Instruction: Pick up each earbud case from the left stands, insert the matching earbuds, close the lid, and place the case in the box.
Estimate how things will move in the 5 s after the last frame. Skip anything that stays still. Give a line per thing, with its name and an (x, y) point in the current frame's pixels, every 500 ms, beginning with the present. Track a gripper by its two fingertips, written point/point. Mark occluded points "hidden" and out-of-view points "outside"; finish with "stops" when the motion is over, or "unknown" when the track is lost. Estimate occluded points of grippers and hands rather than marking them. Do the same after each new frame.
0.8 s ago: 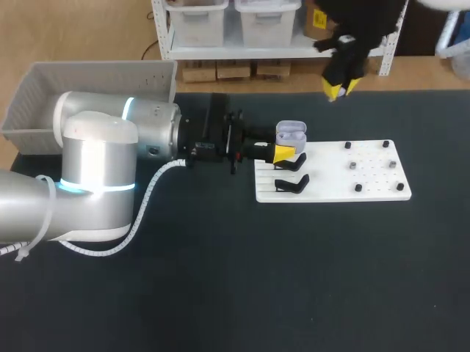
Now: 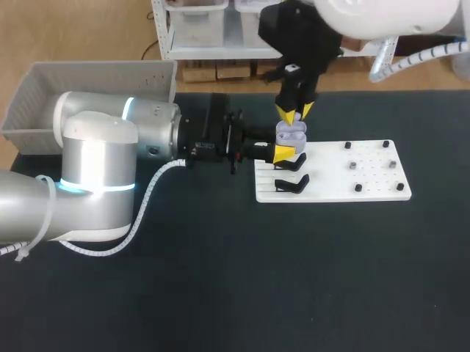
lavender earbud case: (292, 137) (292, 137) (292, 137) (292, 137) (292, 137) (292, 137) (292, 137) (292, 137) (289, 136) (284, 132) (278, 128)
lavender earbud: (296, 118) (289, 125) (288, 127) (288, 127) (288, 129) (286, 131) (286, 133) (286, 134) (286, 135) hidden hidden
robot's right gripper: (291, 121)/(298, 118) (283, 129)/(291, 125) (282, 130)/(289, 127) (282, 132)/(289, 128) (283, 133)/(290, 129) (281, 135)/(288, 132) (274, 120)/(303, 109) (294, 98)/(342, 93) (296, 114)/(343, 110) (299, 123)/(346, 118) (321, 87)/(372, 81)

